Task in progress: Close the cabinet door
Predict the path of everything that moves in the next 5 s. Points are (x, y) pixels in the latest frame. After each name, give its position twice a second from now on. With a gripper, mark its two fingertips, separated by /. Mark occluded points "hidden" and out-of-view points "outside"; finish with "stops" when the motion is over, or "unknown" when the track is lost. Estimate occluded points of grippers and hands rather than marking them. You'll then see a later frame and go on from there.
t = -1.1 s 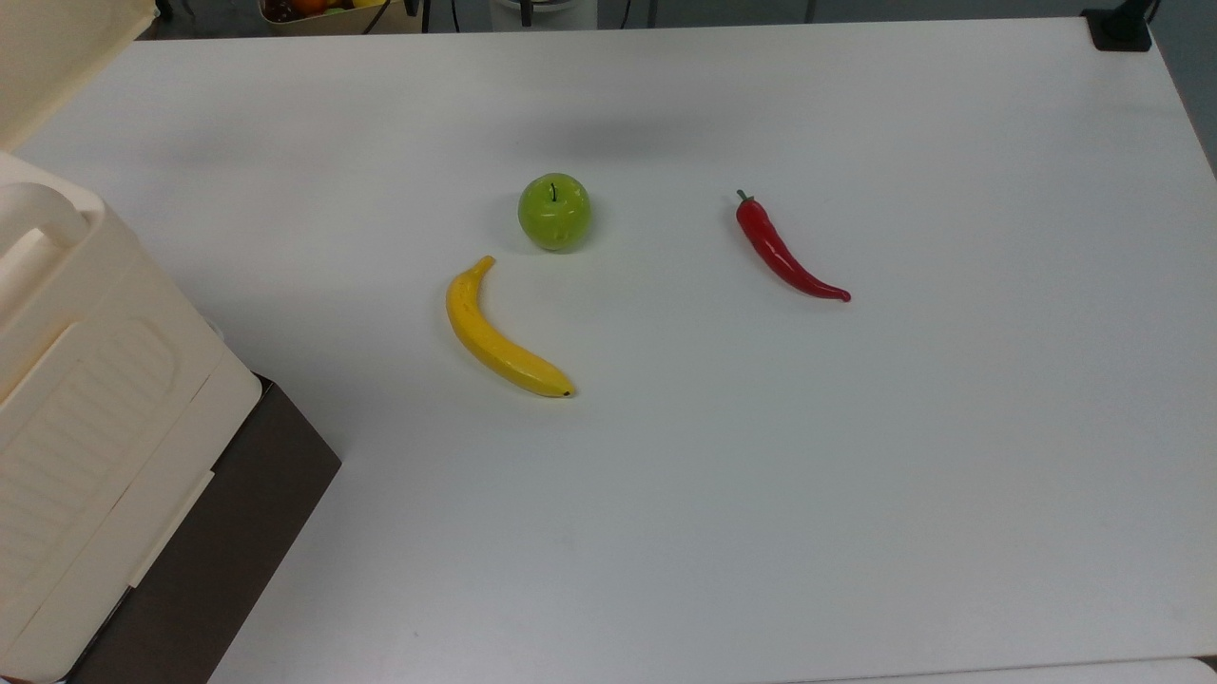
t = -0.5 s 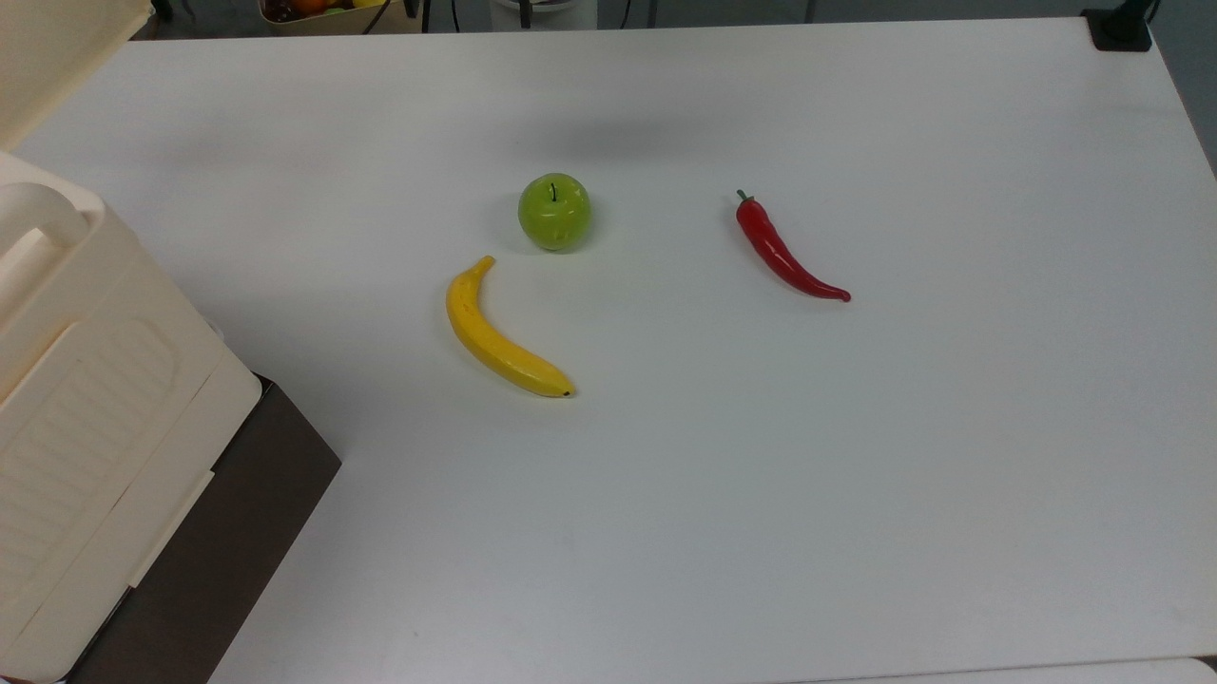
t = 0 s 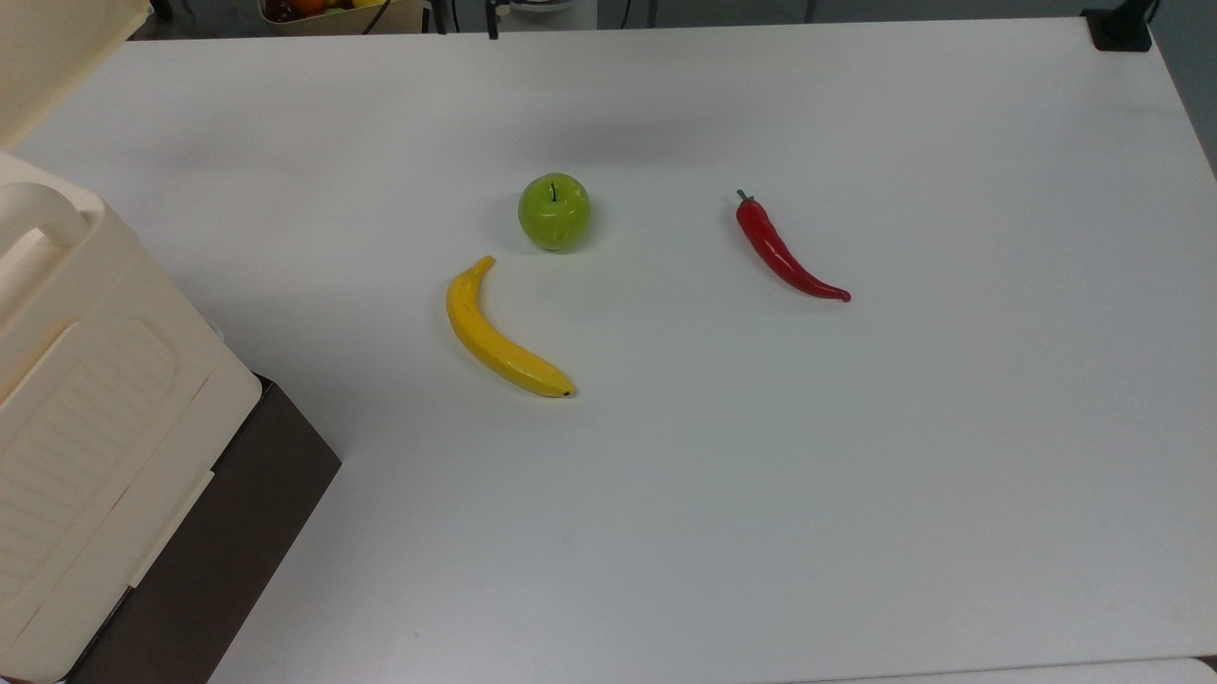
cream cabinet door: (40, 47) (39, 47) (38, 46) (37, 46) (36, 46) (40, 47) (70, 60) (100, 96) (101, 183) (76, 239) hidden
gripper: (445, 31)/(496, 36) (447, 30)/(448, 30) outside outside outside outside outside (88, 29)/(89, 30) (120, 138)/(121, 139) (45, 203)/(46, 203) (28, 214)/(29, 214)

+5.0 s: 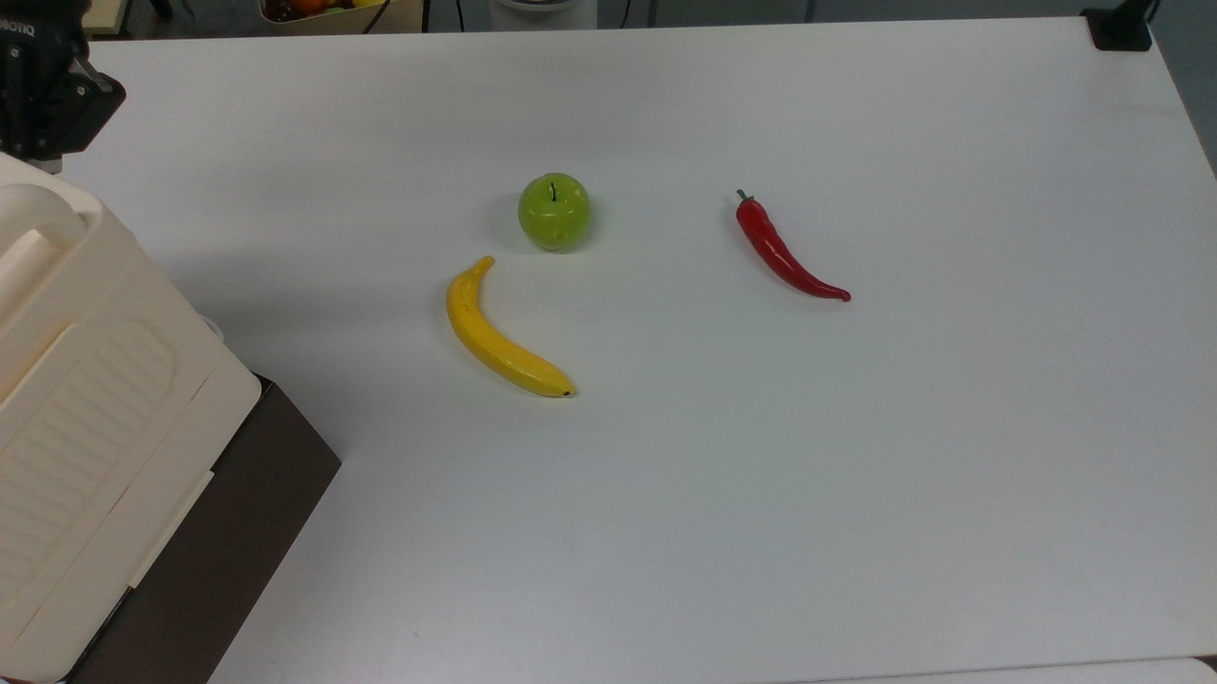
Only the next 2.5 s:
gripper: (28, 214)/(29, 214) (144, 234)/(145, 234) (377, 164)/(378, 164) (491, 72)/(494, 72) (450, 46)/(516, 46) (424, 27)/(531, 29)

